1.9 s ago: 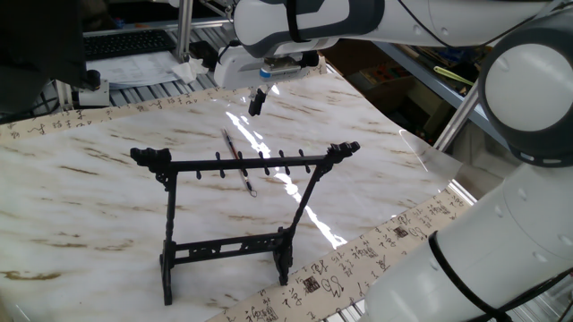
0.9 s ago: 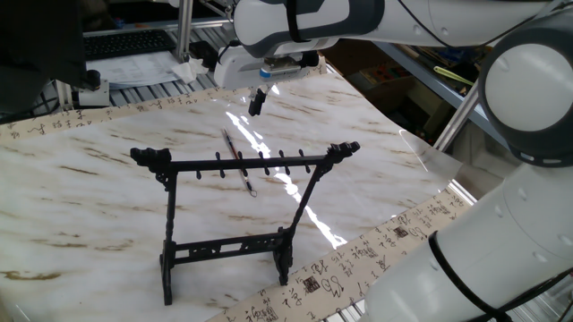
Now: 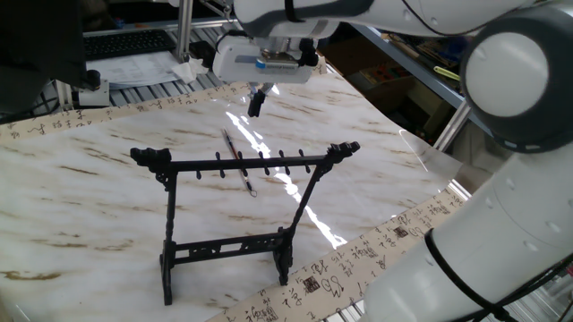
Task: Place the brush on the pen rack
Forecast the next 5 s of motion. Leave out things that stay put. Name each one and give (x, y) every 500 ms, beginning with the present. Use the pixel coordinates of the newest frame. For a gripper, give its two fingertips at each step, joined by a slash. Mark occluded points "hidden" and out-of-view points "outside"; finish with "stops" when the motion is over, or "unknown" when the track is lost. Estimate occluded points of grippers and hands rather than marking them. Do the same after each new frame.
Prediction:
gripper: (253, 117)/(253, 117) (247, 107)/(247, 107) (245, 103)/(245, 103) (245, 103)/(245, 103) (245, 103)/(245, 103) (244, 103)/(244, 103) (244, 102)/(244, 102) (243, 104)/(243, 104) (237, 115)/(237, 115) (232, 129)/(232, 129) (231, 142)/(231, 142)

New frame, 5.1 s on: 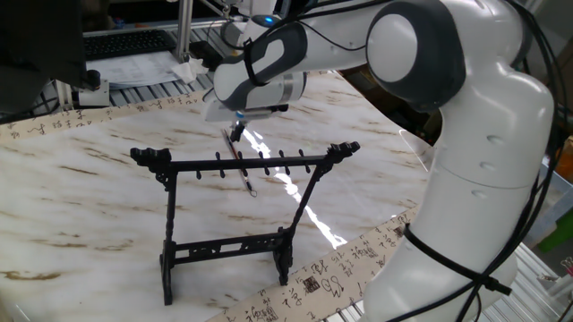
gripper: (232, 142)/(232, 142) (237, 143)/(237, 143) (238, 146)/(238, 146) (238, 150)/(238, 150) (239, 152)/(239, 152) (239, 152)/(239, 152) (239, 153)/(239, 153) (239, 153)/(239, 153) (237, 155)/(237, 155) stops

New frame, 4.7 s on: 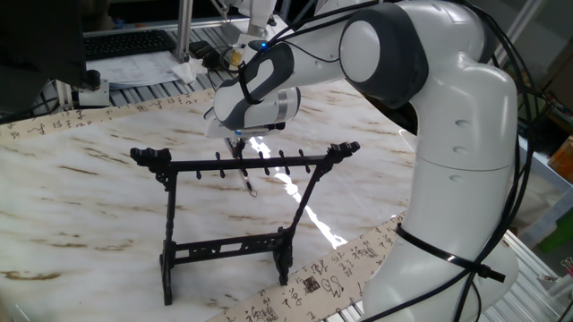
gripper: (236, 157)/(236, 157) (236, 158)/(236, 158) (236, 158)/(236, 158) (236, 158)/(236, 158) (250, 156)/(222, 160) stops

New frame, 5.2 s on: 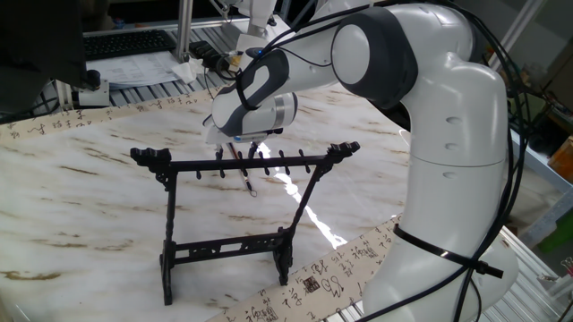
calligraphy brush: (238, 162) (238, 162) (238, 162) (238, 163) (237, 163) (237, 163) (240, 159) (241, 156) (240, 151) (239, 148) (238, 146)
gripper: (248, 159)/(220, 163) (248, 159)/(220, 163) (248, 159)/(220, 163) (248, 159)/(220, 163) (248, 159)/(220, 163) (235, 161)/(234, 161) (237, 158)/(237, 158) (239, 155)/(238, 155) (239, 153)/(238, 153) (238, 149)/(237, 149) (238, 147)/(238, 147)

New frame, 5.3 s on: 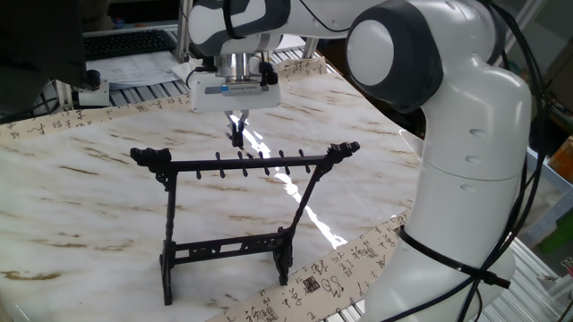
calligraphy brush: (238, 145) (239, 145) (240, 145) (241, 141) (244, 138) (246, 137) (248, 137) stops
gripper: (239, 147)/(238, 147) (239, 149)/(239, 149) (241, 149)/(240, 149) (242, 143)/(241, 143) (244, 140)/(244, 140) (247, 140)/(246, 140) (249, 140)/(248, 140) stops

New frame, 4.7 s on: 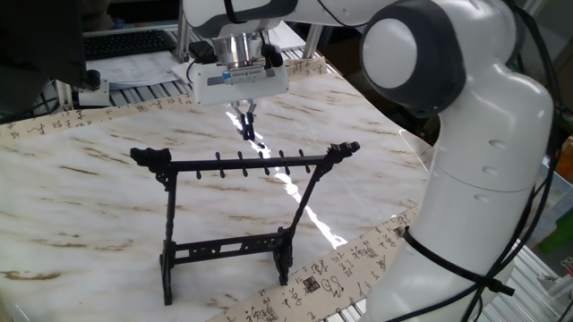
calligraphy brush: (251, 139) (251, 139) (252, 139) (257, 139) (263, 139) (269, 140) (276, 141) (278, 144) (278, 147) stops
gripper: (250, 140)/(250, 140) (252, 139)/(251, 139) (252, 139)/(251, 140) (254, 142)/(253, 143) (261, 144)/(260, 144) (268, 142)/(267, 142) (274, 141)/(273, 141) (279, 147)/(278, 147) (277, 150)/(276, 150) stops

